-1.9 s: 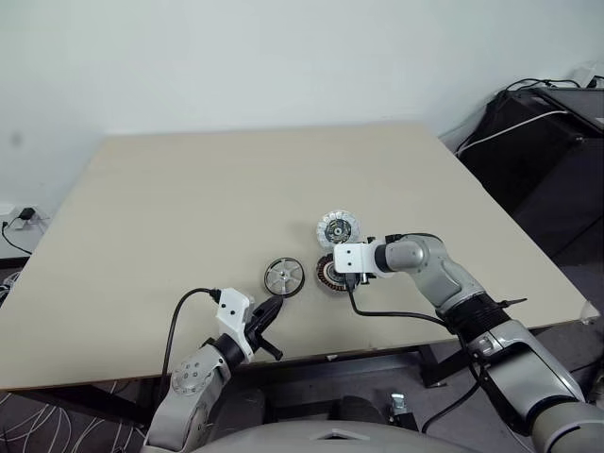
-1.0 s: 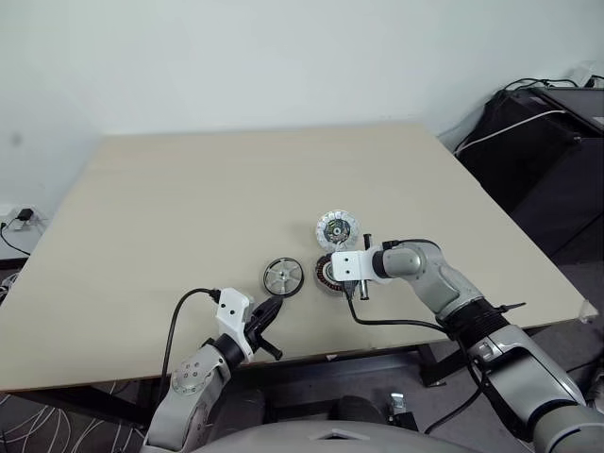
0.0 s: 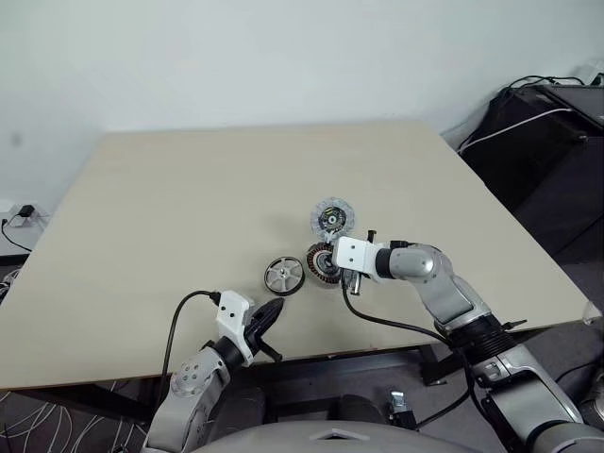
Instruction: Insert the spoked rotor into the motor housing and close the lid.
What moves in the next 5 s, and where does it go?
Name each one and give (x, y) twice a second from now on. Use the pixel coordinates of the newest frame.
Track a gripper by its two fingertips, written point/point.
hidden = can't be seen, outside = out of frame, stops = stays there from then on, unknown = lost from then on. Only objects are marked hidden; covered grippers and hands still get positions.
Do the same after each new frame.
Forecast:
motor housing with copper coils: (327, 264) (336, 277) stops
round lid with circuit board: (332, 219) (356, 238) (361, 242) (364, 243) stops
right gripper: (338, 247)/(329, 284) (342, 258)/(339, 296) (343, 261)/(341, 297) (343, 262)/(341, 294) (341, 267)/(340, 287) (341, 264)/(339, 290) (341, 260)/(338, 293) (342, 258)/(335, 288) (343, 257)/(333, 284) (342, 258)/(331, 286) (341, 261)/(332, 285)

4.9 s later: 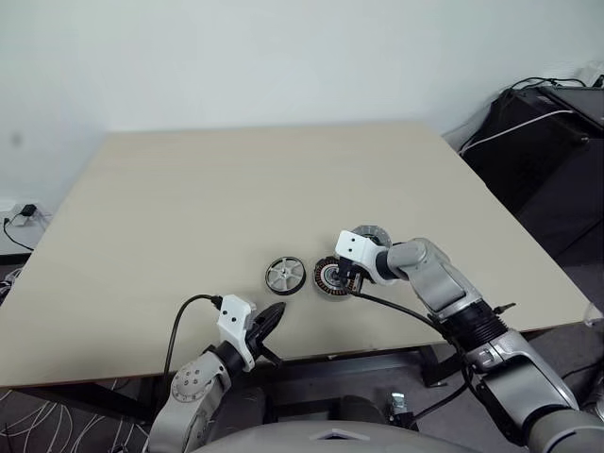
round lid with circuit board: (368, 245) (368, 245) (366, 245) (364, 244) (363, 244) (361, 244) (361, 244) (356, 243) (347, 240) stops
right gripper: (342, 260)/(331, 286) (338, 267)/(333, 279) (343, 262)/(329, 276) (347, 258)/(325, 275) (342, 258)/(322, 272) (336, 258)/(319, 270) (338, 260)/(322, 272) (341, 265)/(326, 276) (344, 269)/(330, 278) (338, 267)/(327, 276) (332, 269)/(327, 277)

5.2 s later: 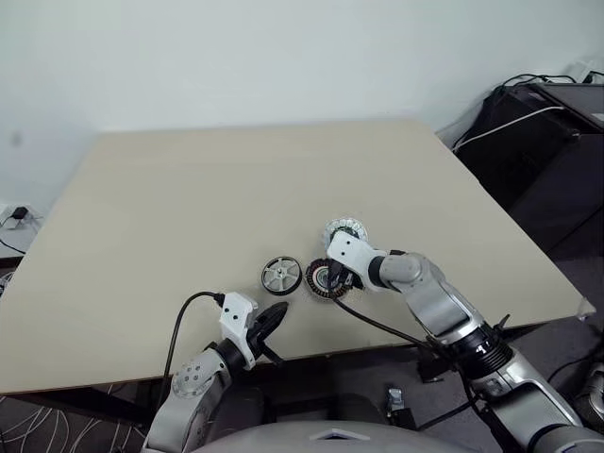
right gripper: (333, 270)/(328, 277) (333, 271)/(328, 278) (330, 270)/(326, 279) (332, 267)/(325, 283) (334, 263)/(323, 288) (335, 252)/(323, 270) (339, 265)/(332, 275) (335, 268)/(329, 277) (331, 269)/(326, 278) stops

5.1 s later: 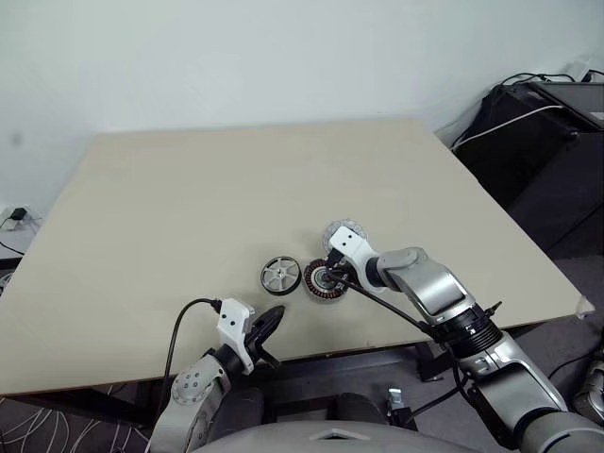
spoked rotor: (281, 276) (281, 276) (281, 276) (281, 276) (281, 276) (283, 276) (287, 275) (291, 270) (293, 263) stops
left gripper: (282, 305)/(285, 308) (278, 303)/(282, 306) (269, 297)/(273, 300) (243, 280)/(257, 279) (255, 273)/(267, 273) (269, 270)/(273, 274) (278, 269)/(280, 274) (278, 266)/(280, 271) (274, 263)/(277, 268) (278, 264)/(280, 270) (285, 266)/(286, 272)
right gripper: (329, 269)/(323, 278) (328, 267)/(323, 275) (327, 261)/(323, 265) (335, 272)/(331, 275) (331, 274)/(327, 277) (327, 274)/(323, 278) (328, 278)/(324, 282) stops

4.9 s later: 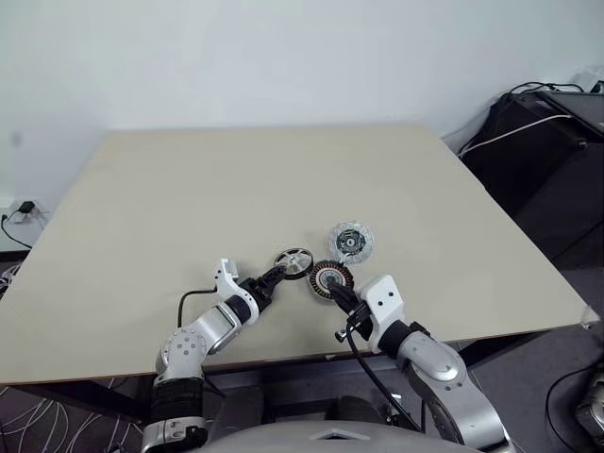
spoked rotor: (293, 263) (294, 263) (295, 260) (295, 258) (296, 246) (311, 254) (322, 271) (327, 272) stops
left gripper: (284, 267)/(285, 273) (287, 261)/(289, 269) (294, 254)/(293, 265) (296, 259)/(294, 267) (296, 254)/(294, 260) (307, 266)/(307, 273) (317, 281)/(315, 287) (323, 280)/(320, 287) (327, 276)/(324, 284) (331, 272)/(327, 281) (325, 269)/(320, 279)
right gripper: (331, 281)/(327, 285) (331, 281)/(327, 285) (331, 281)/(328, 285) (332, 282)/(328, 286) (332, 282)/(328, 285) (332, 290)/(328, 293) (361, 313)/(357, 316) (372, 324)/(369, 327) (371, 319)/(368, 322) (370, 314)/(367, 317) (368, 308)/(364, 312)

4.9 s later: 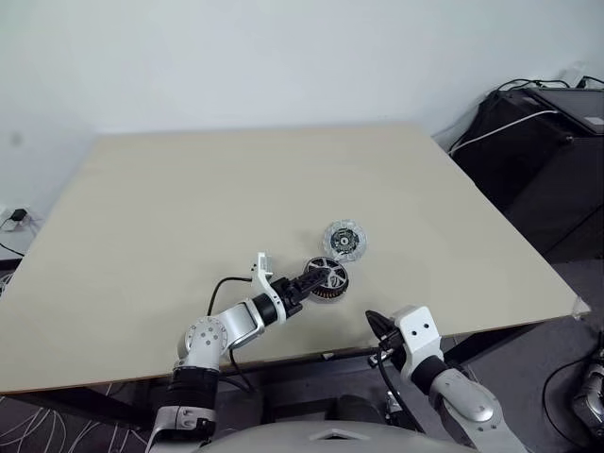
spoked rotor: (326, 276) (324, 278) (324, 278) (324, 278) (324, 278) (325, 278) (325, 278) (326, 278) (323, 281) (324, 284) (315, 285)
motor housing with copper coils: (326, 280) (324, 280) (324, 280) (324, 280) (324, 280) (325, 280) (325, 280) (326, 280) (323, 283) (324, 286) (315, 287)
round lid with circuit board: (344, 241) (350, 244) (352, 245) (353, 245) (354, 245) (354, 245) (355, 245) (355, 245) (357, 254) (364, 266) (360, 265)
left gripper: (329, 270)/(325, 279) (306, 265)/(302, 275) (266, 261)/(284, 277) (246, 264)/(279, 283) (251, 267)/(284, 287) (256, 271)/(289, 290) (256, 273)/(290, 291) (254, 276)/(287, 293) stops
right gripper: (369, 310)/(365, 313) (362, 303)/(358, 307) (350, 276)/(346, 279) (339, 262)/(336, 266) (337, 267)/(335, 273) (335, 273)/(334, 280) (332, 278)/(335, 286) (329, 267)/(337, 296) (328, 264)/(333, 302) (330, 269)/(323, 305) (322, 269)/(313, 305)

